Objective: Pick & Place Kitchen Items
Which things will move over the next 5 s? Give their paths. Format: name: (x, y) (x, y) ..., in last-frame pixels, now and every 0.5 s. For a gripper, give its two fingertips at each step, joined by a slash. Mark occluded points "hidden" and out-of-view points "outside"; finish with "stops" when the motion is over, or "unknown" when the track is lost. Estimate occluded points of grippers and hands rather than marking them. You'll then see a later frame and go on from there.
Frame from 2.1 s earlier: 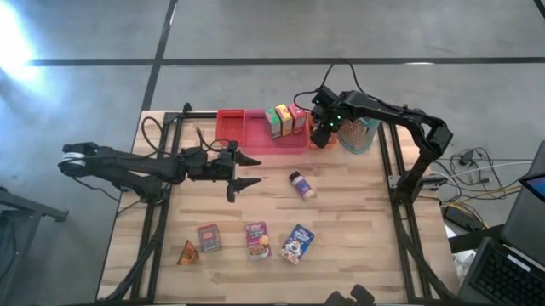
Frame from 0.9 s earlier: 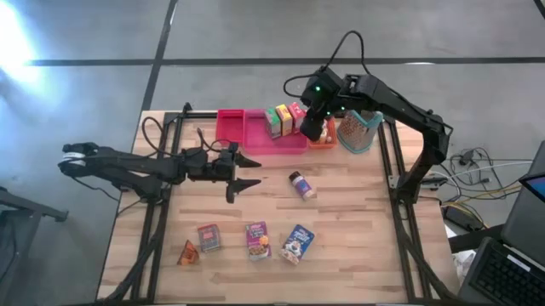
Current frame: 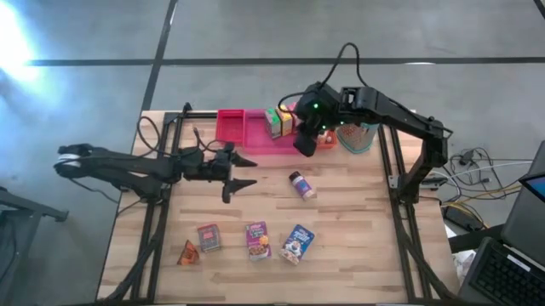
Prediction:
robot's right gripper: (296, 132)/(297, 130) (303, 152)/(306, 147) (306, 171)/(312, 164) (301, 178)/(308, 170) (301, 177)/(306, 170) (301, 176)/(305, 171) (301, 174)/(303, 172) (300, 173)/(301, 172) (299, 174)/(301, 172) (296, 175)/(300, 170) (282, 171)/(287, 165)

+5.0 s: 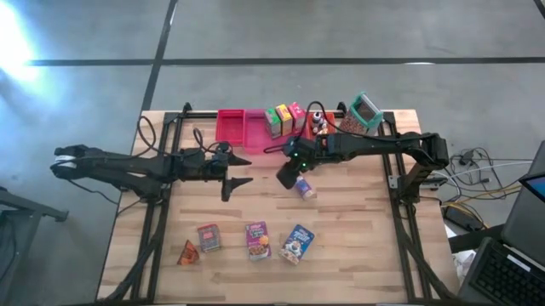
purple spice bottle with black cap: (302, 185) (302, 185) (302, 185) (302, 185) (302, 185) (302, 186) (302, 187) (302, 190) (295, 202) (292, 213) (293, 216)
robot's left gripper: (251, 163)/(253, 179) (251, 164)/(253, 179) (251, 163)/(253, 179) (251, 163)/(253, 179) (251, 163)/(253, 179) (251, 164)/(253, 179) (251, 163)/(253, 179) (251, 164)/(253, 179) (254, 171)/(254, 186) (269, 189)/(264, 204) (282, 195)/(275, 211)
robot's right gripper: (282, 171)/(287, 165) (278, 172)/(284, 165) (288, 179)/(294, 171) (304, 183)/(312, 176) (302, 193)/(312, 183) (304, 199)/(311, 191) (303, 198)/(309, 190) (303, 194)/(309, 185) (295, 208)/(300, 198) (293, 227)/(294, 215) (296, 227)/(297, 215)

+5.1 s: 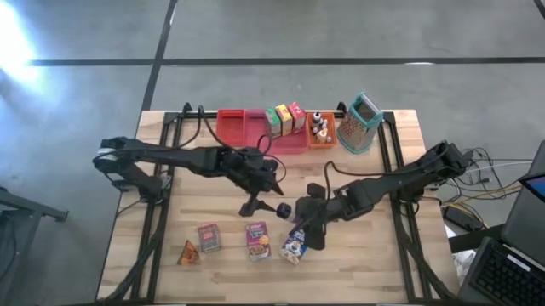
purple spice bottle with black cap: (293, 216) (291, 207) (289, 203) (288, 201) (286, 200) (284, 198) (274, 194) (244, 165) (235, 134) (232, 121) (232, 116)
robot's left gripper: (282, 195)/(276, 211) (284, 193)/(275, 214) (289, 186)/(281, 207) (289, 186)/(281, 208) (288, 188)/(282, 206) (287, 190)/(283, 204) (276, 186)/(272, 200) (242, 160)/(244, 173) (228, 129)/(234, 140) (225, 116)/(231, 125) (225, 100)/(232, 109)
robot's right gripper: (297, 227)/(298, 215) (295, 219)/(297, 207) (292, 212)/(295, 201) (290, 210)/(292, 199) (289, 210)/(291, 199) (289, 211)/(291, 199) (294, 212)/(298, 195) (321, 207)/(327, 191) (332, 195)/(337, 184) (344, 187)/(349, 179) (347, 180)/(352, 173)

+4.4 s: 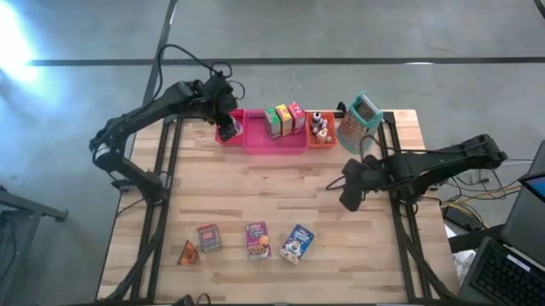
robot's left gripper: (225, 118)/(231, 128) (225, 101)/(232, 110) (227, 104)/(233, 112) (230, 107)/(236, 115) (231, 109)/(237, 117) (232, 111)/(238, 119) (228, 111)/(237, 122) (223, 95)/(233, 107) (219, 108)/(229, 122) (209, 132)/(219, 147) (199, 142)/(211, 158)
robot's right gripper: (344, 189)/(349, 180) (347, 180)/(352, 174) (347, 169)/(351, 164) (347, 159)/(350, 157) (348, 159)/(349, 157) (346, 160)/(350, 157) (346, 161)/(350, 156) (345, 161)/(350, 156) (345, 161)/(349, 157) (344, 159)/(346, 157) (342, 159)/(344, 156)

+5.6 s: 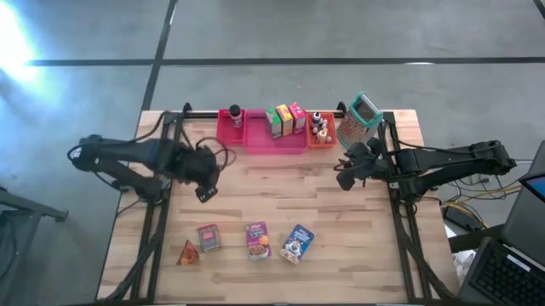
orange triangular packet: (188, 254) (188, 254) (188, 254) (188, 254) (188, 254) (189, 253) (190, 253) (188, 248) (190, 228) (199, 198) (210, 171)
robot's left gripper: (198, 166)/(209, 182) (184, 203)/(197, 218) (168, 228)/(184, 241) (174, 242)/(190, 254) (176, 243)/(192, 254) (176, 244)/(190, 255) (179, 250)/(185, 254) (180, 245)/(180, 245) (180, 227)/(180, 227) (194, 196)/(194, 196) (205, 172)/(205, 172)

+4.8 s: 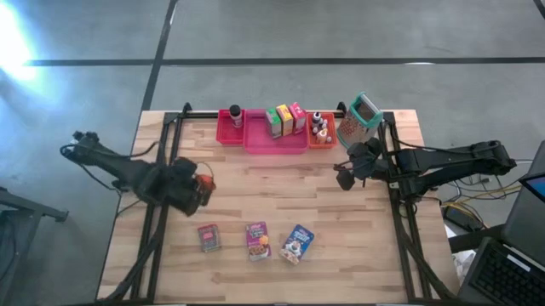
orange triangular packet: (204, 183) (220, 152) (222, 133) (222, 126) (224, 122) stops
robot's left gripper: (198, 183)/(198, 183) (214, 149)/(214, 149) (219, 125)/(219, 125) (222, 116)/(222, 116) (221, 116)/(221, 116) (225, 117)/(226, 117) (221, 115)/(228, 116) (216, 109)/(223, 110) (206, 113)/(213, 115) (201, 125)/(208, 128) (208, 142)/(213, 146)

